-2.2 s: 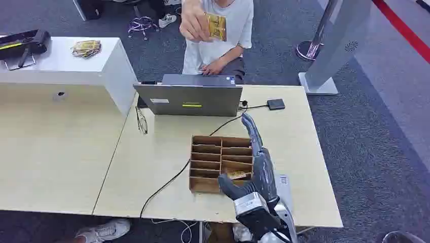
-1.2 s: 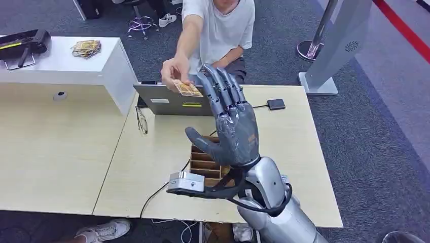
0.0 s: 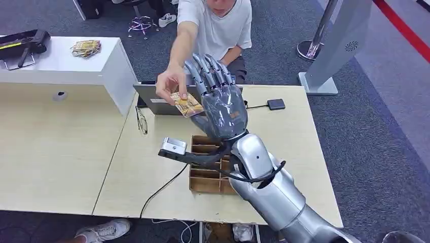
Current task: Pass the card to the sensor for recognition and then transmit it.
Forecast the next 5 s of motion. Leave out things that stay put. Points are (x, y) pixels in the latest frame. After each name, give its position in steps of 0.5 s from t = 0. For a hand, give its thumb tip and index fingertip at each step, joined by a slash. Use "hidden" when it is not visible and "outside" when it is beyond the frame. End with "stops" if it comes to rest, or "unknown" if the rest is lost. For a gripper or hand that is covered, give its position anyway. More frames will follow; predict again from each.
yellow card: (187, 104) (189, 97) (189, 94) (187, 98) (186, 115) (189, 139) (198, 162) (212, 175) (229, 178) (246, 180) (258, 179)
robot hand: (192, 116)/(186, 63) (193, 104)/(189, 76) (193, 97)/(193, 87) (191, 99)/(191, 89) (195, 113)/(193, 103) (202, 133)/(199, 124) (211, 153)/(208, 144) (224, 167)/(222, 156) (241, 171)/(239, 162) (256, 175)/(256, 166) (268, 176)/(267, 168)
human hand on the left: (184, 97)/(173, 103) (186, 92)/(177, 98) (188, 88)/(180, 101) (192, 50)/(179, 65) (227, 32)/(225, 34) (235, 51)/(241, 52) (216, 64)/(220, 70) (210, 73)/(205, 81) (210, 72)/(204, 80) (211, 71)/(204, 80) (213, 69)/(208, 78)
human hand on the right: outside outside (208, 70)/(205, 75) (206, 68)/(204, 74) (200, 66)/(199, 73) stops

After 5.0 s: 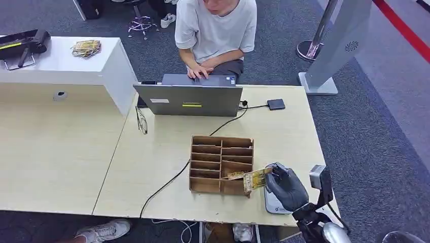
yellow card: (258, 179) (263, 179) (269, 179) (276, 181) (280, 181) (284, 182) (283, 186) (279, 191) (278, 189) (278, 188) (277, 185)
robot hand: (268, 176)/(267, 168) (274, 177)/(273, 170) (279, 177)/(280, 170) (286, 179)/(287, 172) (291, 180)/(292, 173) (295, 180)/(296, 173) (293, 184)/(294, 176) (288, 187)/(289, 179) (287, 186)/(288, 177) (285, 184)/(286, 175) (284, 181)/(286, 173)

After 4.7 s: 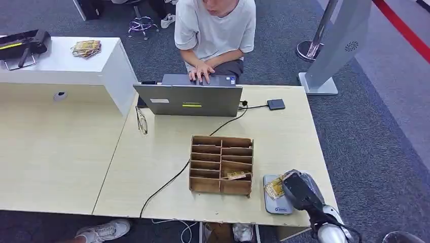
yellow card: (277, 187) (277, 183) (278, 178) (283, 172) (296, 163) (310, 151) (314, 140) (293, 130) (249, 121) (218, 118) (206, 115)
robot hand: (284, 183)/(286, 175) (285, 180)/(286, 171) (286, 176)/(288, 167) (291, 171)/(292, 163) (302, 163)/(304, 155) (313, 153)/(316, 147) (317, 144)/(318, 138) (297, 135)/(297, 128) (257, 129)/(256, 121) (226, 125)/(224, 117) (212, 126)/(209, 118)
human hand on the left: (214, 72)/(208, 83) (212, 71)/(205, 80) (212, 67)/(206, 77) (224, 61)/(228, 63) (238, 61)/(247, 60) (252, 71)/(268, 64) (256, 85)/(284, 67) (246, 95)/(277, 73) (232, 108)/(257, 90) (217, 119)/(234, 106) (207, 117)/(225, 109)

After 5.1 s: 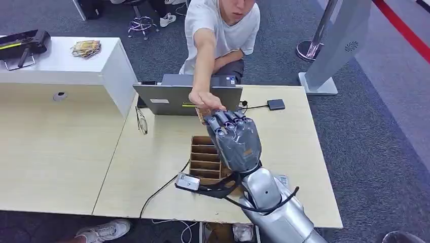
yellow card: (204, 115) hidden hidden hidden hidden hidden hidden hidden hidden hidden (272, 63)
robot hand: (210, 127)/(207, 119) (208, 142)/(216, 113) (206, 157)/(224, 108) (204, 172)/(233, 102) (213, 185)/(235, 110) (214, 191)/(235, 113) (207, 194)/(229, 119) (198, 197)/(222, 126) (196, 197)/(217, 135) (198, 195)/(212, 145) (204, 195)/(214, 151)
human hand on the left: (206, 115)/(224, 109) (230, 100)/(244, 95) (254, 84)/(264, 80) (277, 68)/(284, 65) (268, 81)/(274, 80) (268, 82)/(272, 81) (268, 81)/(272, 80) (269, 80)/(273, 79) (271, 76)/(274, 77) (274, 70)/(276, 74) (270, 64)/(277, 70)

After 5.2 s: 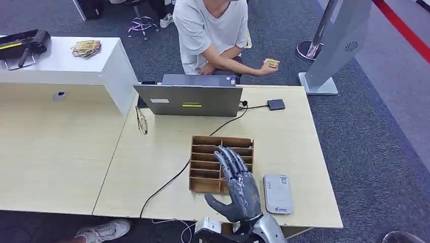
yellow card: (272, 63) (271, 63) (270, 62) (276, 67) (279, 71) (277, 71) (277, 70) (280, 69) (277, 69) stops
robot hand: (206, 195)/(216, 152) (212, 184)/(220, 142) (218, 169)/(224, 130) (227, 163)/(234, 123) (237, 157)/(244, 119) (239, 154)/(245, 120) (239, 154)/(243, 124) (240, 156)/(242, 131) (240, 156)/(241, 136) (240, 156)/(242, 138) (239, 156)/(243, 140)
human hand on the left: (268, 62)/(277, 68) (269, 63)/(276, 69) (269, 64)/(274, 68) (275, 66)/(278, 72) (276, 69)/(279, 75) stops

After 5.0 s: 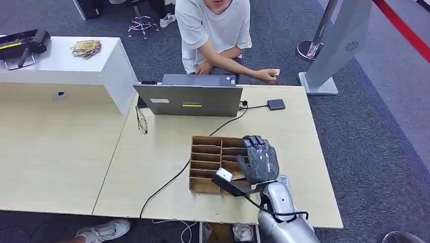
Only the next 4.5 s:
yellow card: (275, 72) (277, 74) (277, 73) (277, 71) (277, 68) (264, 60) (240, 54) (202, 64) (184, 93) (190, 103)
yellow card: hidden (234, 154) (236, 151) (238, 146) (240, 142) (237, 138) (231, 135) (222, 138) (211, 115) (200, 100)
robot hand: (239, 156)/(243, 140) (239, 156)/(240, 145) (238, 153)/(238, 145) (237, 147)/(237, 140) (236, 142)/(236, 135) (235, 139)/(235, 133) (232, 139)/(232, 133) (223, 140)/(223, 134) (211, 118)/(211, 110) (200, 102)/(201, 92)
human hand on the left: (276, 71)/(276, 77) (274, 72)/(276, 79) (274, 71)/(276, 78) (275, 69)/(277, 76) (276, 67)/(277, 73) (262, 60)/(265, 67) (236, 53)/(240, 61) (198, 61)/(204, 69) (176, 82)/(170, 98) (172, 86)/(177, 108)

